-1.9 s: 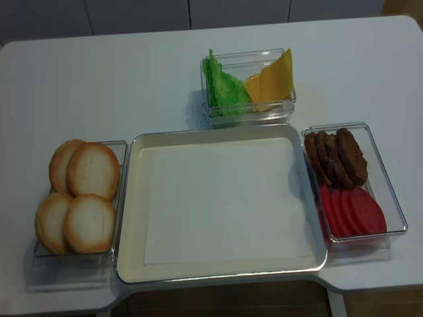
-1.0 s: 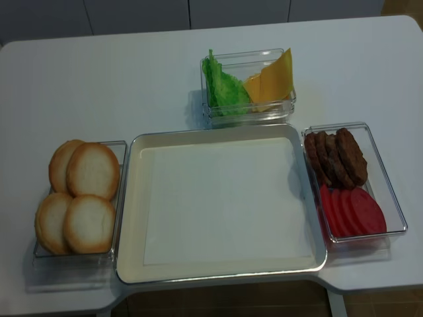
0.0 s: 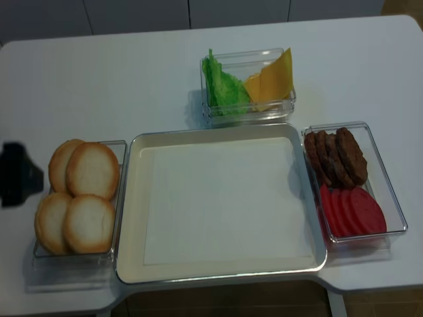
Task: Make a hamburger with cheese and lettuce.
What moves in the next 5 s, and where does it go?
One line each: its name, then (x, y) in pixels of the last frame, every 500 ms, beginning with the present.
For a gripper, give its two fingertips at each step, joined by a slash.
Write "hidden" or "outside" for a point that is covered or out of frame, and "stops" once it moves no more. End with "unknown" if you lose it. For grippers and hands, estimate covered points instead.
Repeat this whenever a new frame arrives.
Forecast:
toasted bun slice: (71, 167) (71, 167) (71, 167) (71, 167) (71, 167) (71, 167) (72, 167) (73, 168) (72, 157) (62, 126) (91, 111)
toasted bun slice: (93, 172) (93, 172) (93, 172) (93, 172) (93, 172) (93, 172) (94, 172) (94, 173) (99, 170) (102, 167) (98, 165)
black robot gripper: (15, 205)/(42, 187) (15, 141)/(56, 130) (30, 152)/(63, 145) (38, 156)/(66, 153) (46, 160)/(68, 162) (52, 163)/(69, 165) (57, 165)/(65, 164) (60, 166)/(64, 164) (56, 153)/(60, 150) (42, 121)/(46, 118) (68, 106)/(73, 104)

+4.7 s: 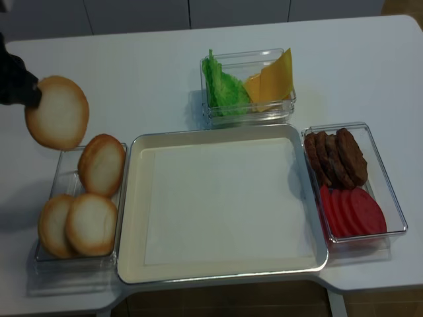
toasted bun slice: (57, 112) (110, 110) (164, 108) (190, 129) (209, 158) (225, 182) (226, 189) (221, 195) stops
toasted bun slice: (102, 166) (96, 165) (89, 163) stops
black robot gripper: (36, 107)/(40, 104) (87, 106)/(91, 103) (138, 105)/(142, 102) (165, 127)/(170, 124) (185, 156)/(191, 153) (203, 181)/(209, 177) (205, 187)/(211, 183) (198, 187)/(209, 183) (182, 168)/(205, 167) (142, 128)/(172, 133) (69, 100)/(106, 108)

